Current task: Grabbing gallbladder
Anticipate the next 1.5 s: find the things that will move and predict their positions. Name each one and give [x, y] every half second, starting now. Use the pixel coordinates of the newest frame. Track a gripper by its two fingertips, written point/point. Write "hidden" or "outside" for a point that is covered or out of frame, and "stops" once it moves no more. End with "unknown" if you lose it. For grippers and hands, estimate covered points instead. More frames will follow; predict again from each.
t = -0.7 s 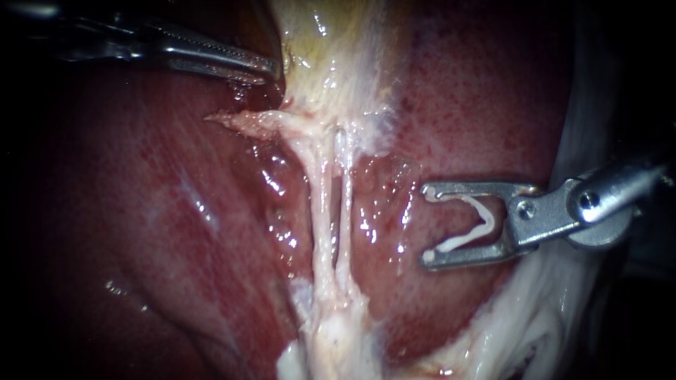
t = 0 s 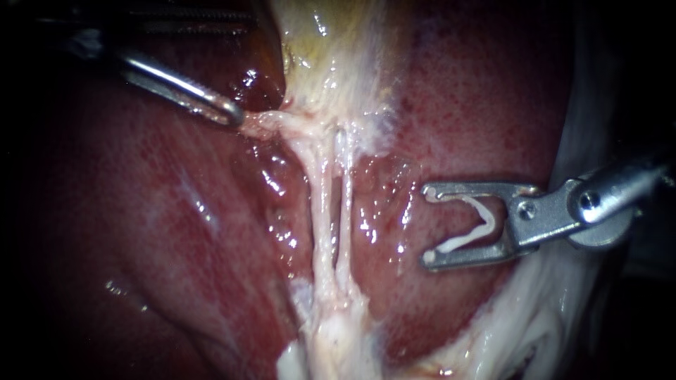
gallbladder: [334, 65] [334, 65] [326, 61] [320, 57]
left gripper: [256, 23]/[240, 118] [289, 104]/[282, 154] [265, 92]/[258, 125] [246, 81]/[239, 102]

